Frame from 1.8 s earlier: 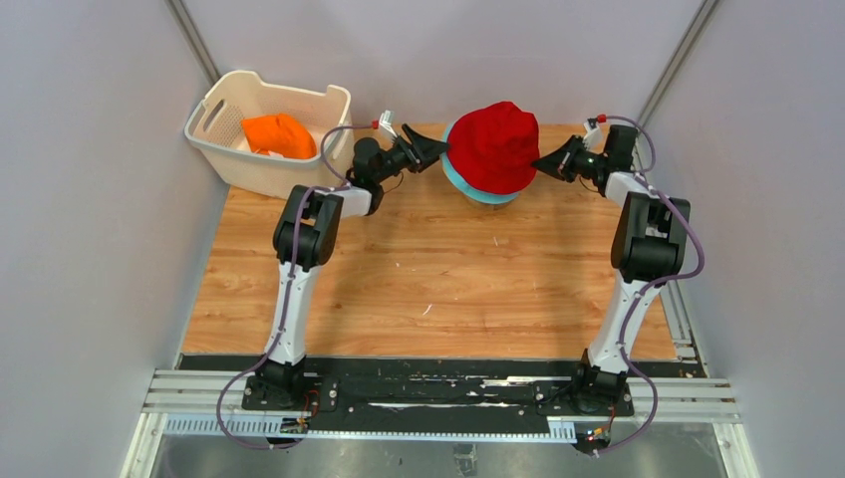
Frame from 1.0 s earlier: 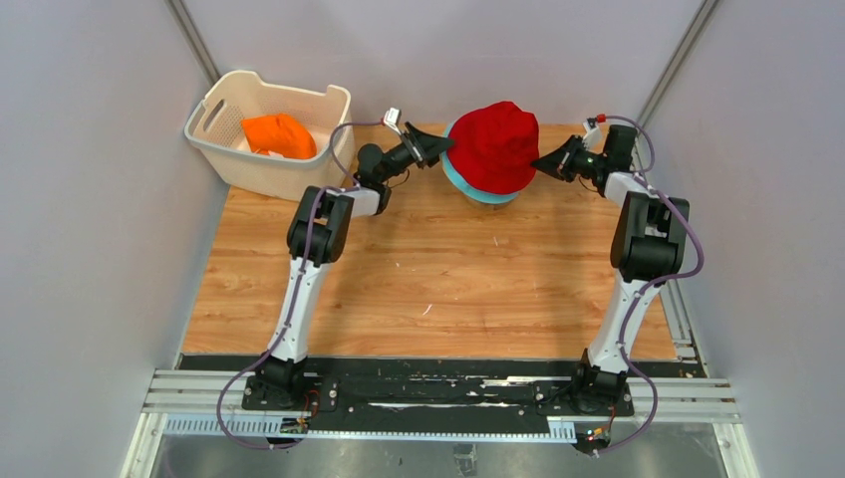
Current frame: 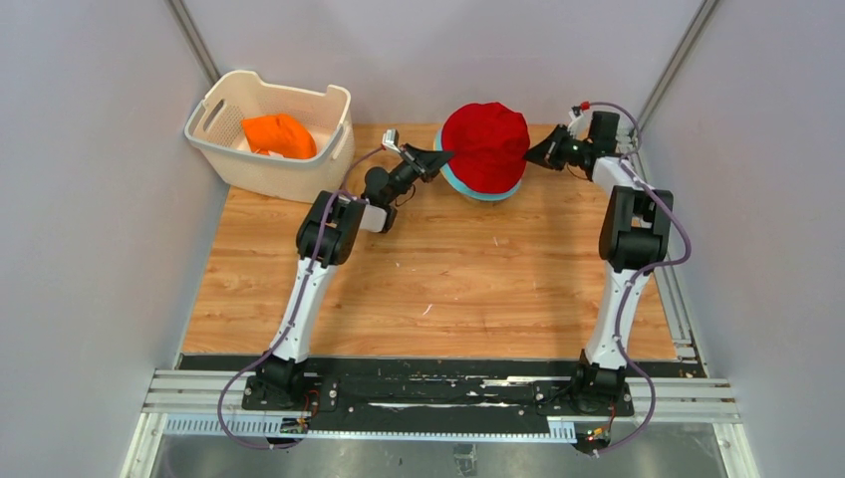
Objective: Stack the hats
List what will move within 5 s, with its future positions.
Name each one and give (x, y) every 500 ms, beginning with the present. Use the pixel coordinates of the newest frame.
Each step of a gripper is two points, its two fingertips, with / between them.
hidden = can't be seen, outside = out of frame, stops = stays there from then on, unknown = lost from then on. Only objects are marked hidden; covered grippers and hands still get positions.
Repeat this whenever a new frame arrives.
robot's left gripper: (452, 153)/(452, 153) (450, 154)/(450, 154) (444, 161)/(444, 161) (445, 176)/(446, 171) (467, 193)/(469, 188) (451, 209)/(455, 204) (424, 162)/(435, 154) (418, 127)/(427, 119) (425, 132)/(432, 124) (429, 131)/(435, 123) (434, 128)/(437, 123)
robot's right gripper: (522, 157)/(522, 157) (513, 159)/(513, 160) (515, 158)/(523, 160) (521, 153)/(530, 156) (533, 156)/(543, 159) (535, 150)/(546, 154) (517, 170)/(524, 176) (510, 167)/(515, 173) stops

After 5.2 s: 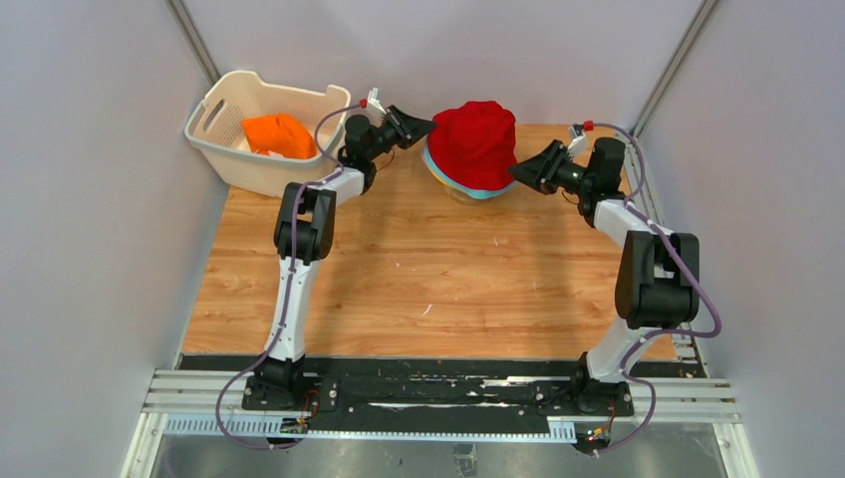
robot's left gripper: (436, 125)/(436, 124) (436, 134)/(436, 134) (435, 139)/(435, 139) (435, 140)/(435, 140) (436, 142)/(436, 142) (436, 143)/(436, 143) (437, 150)/(437, 150) (436, 151)/(436, 151) (431, 162)/(434, 157) (423, 171)/(433, 163) (416, 125)/(432, 119)
robot's right gripper: (508, 170)/(512, 175) (505, 174)/(509, 180) (504, 176)/(508, 182) (506, 177)/(510, 184) (508, 176)/(510, 183) (508, 164)/(508, 169) (511, 166)/(511, 166) (510, 171)/(510, 171) (515, 173)/(516, 178) (541, 157)/(551, 164) (543, 165)/(554, 172)

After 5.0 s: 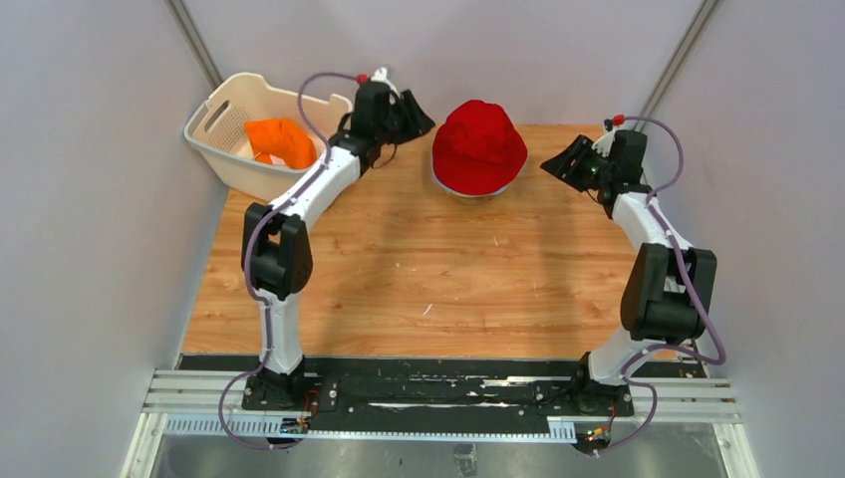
orange bucket hat: (281, 143) (281, 144) (282, 147) (284, 152) (286, 157) (293, 180) (298, 180) (302, 166) (324, 129) (364, 75) (428, 59)
cream plastic basket: (271, 140) (272, 141) (273, 143) (276, 147) (279, 152) (281, 170) stops
robot's left gripper: (417, 127)/(432, 121) (268, 99)/(295, 86) (283, 123)/(310, 115) (295, 157)/(319, 151) (291, 182)/(316, 175) (278, 204)/(305, 197) (299, 174)/(325, 168) (307, 167)/(307, 167) (293, 91)/(293, 91) (355, 43)/(355, 43) (400, 13)/(400, 13)
robot's right gripper: (543, 165)/(554, 172) (543, 158)/(554, 164) (541, 157)/(551, 163) (540, 157)/(549, 163) (536, 159)/(545, 165) (533, 157)/(541, 163) (532, 160)/(540, 166) (531, 161)/(540, 166) (525, 163)/(534, 168) (525, 151)/(533, 155) (522, 109)/(524, 111)

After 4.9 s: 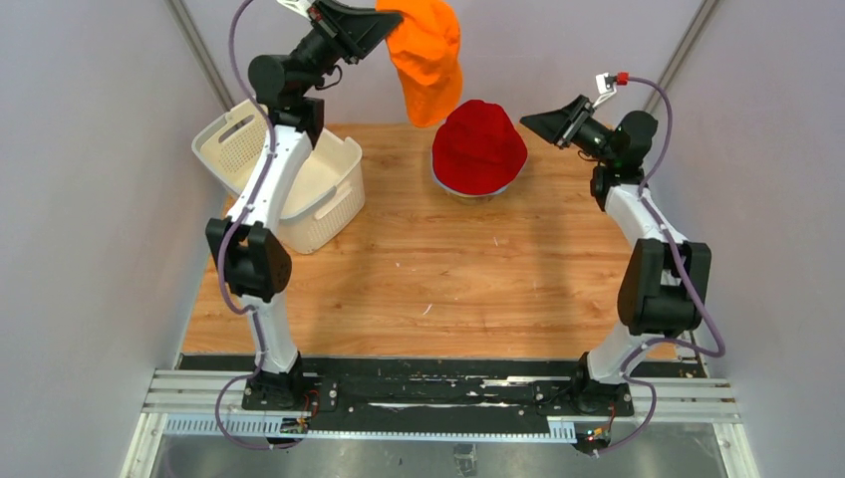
orange bucket hat: (425, 57) (446, 72) (451, 70) (456, 71) (454, 81) (447, 79) (441, 80) (436, 100) (445, 112) (469, 104) (480, 103)
robot's left gripper: (399, 13)/(399, 13) (427, 34)/(427, 34) (436, 31)/(436, 31) (441, 31)/(441, 31) (441, 55)/(441, 55) (412, 55)/(412, 55) (404, 55)/(404, 55) (394, 88)/(399, 85) (394, 98)/(405, 91) (406, 95)/(420, 88) (404, 90)/(418, 82)
robot's right gripper: (521, 118)/(525, 120) (515, 94)/(511, 96) (493, 101)/(488, 103) (478, 105)/(474, 108) (479, 108)/(478, 108) (490, 82)/(490, 82) (482, 72)/(482, 72) (476, 91)/(476, 92) (484, 92)/(484, 92) (523, 105)/(523, 105) (536, 106)/(536, 107)

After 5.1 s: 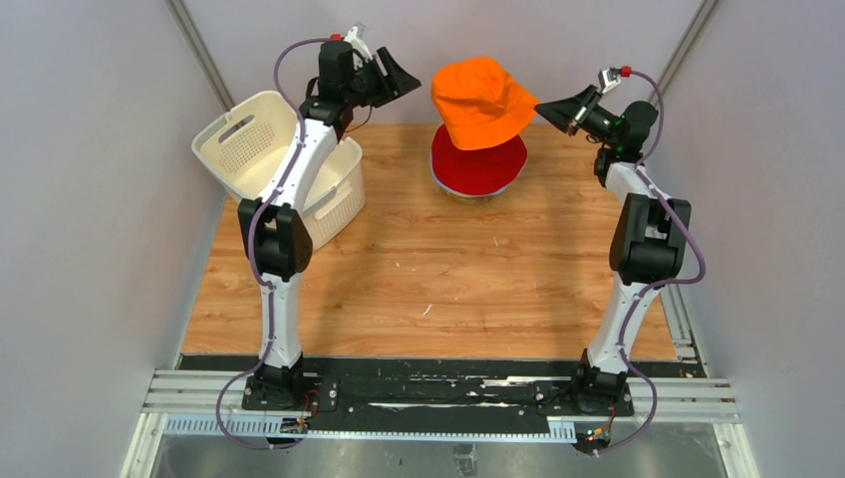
orange bucket hat: (482, 103) (482, 107) (483, 105) (480, 101) (473, 108) (481, 117) (486, 126) (483, 131) stops
robot's left gripper: (404, 90)/(419, 82) (425, 85)/(441, 78) (442, 85)/(444, 84) (439, 69)/(442, 69) (436, 76)/(438, 75) (435, 85)/(445, 82) (435, 100)/(448, 96) (425, 131)/(439, 126) (419, 133)/(433, 127) (430, 132)/(441, 125) (428, 144)/(438, 135)
robot's right gripper: (536, 106)/(536, 106) (535, 112)/(535, 112) (537, 110)/(537, 110) (531, 112)/(531, 112) (515, 118)/(515, 118) (534, 132)/(534, 132) (538, 137)/(538, 137) (530, 146)/(530, 147) (524, 159)/(524, 159) stops

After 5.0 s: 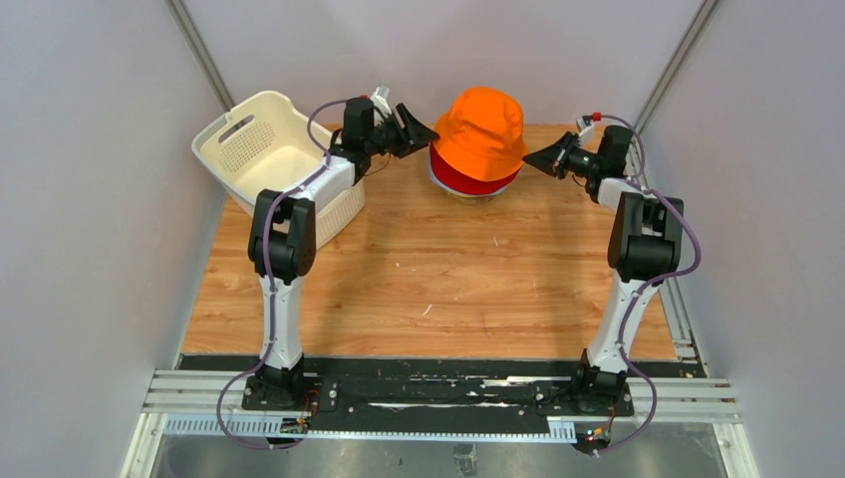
robot's left gripper: (428, 144)/(438, 136) (435, 144)/(441, 138) (437, 136)/(437, 136) (432, 148)/(432, 148) (432, 152)/(432, 152) (433, 157)/(433, 157) (461, 177)/(462, 177) (486, 201)/(494, 200) (421, 140)/(447, 140) (412, 122)/(434, 118) (422, 119)/(442, 114)
robot's right gripper: (524, 158)/(524, 159) (524, 158)/(524, 158) (524, 157)/(525, 158) (524, 157)/(525, 158) (525, 169)/(525, 169) (529, 167)/(532, 170) (540, 145)/(547, 150) (549, 143)/(557, 148) (548, 146)/(553, 152) (545, 143)/(547, 150) (535, 152)/(537, 159)

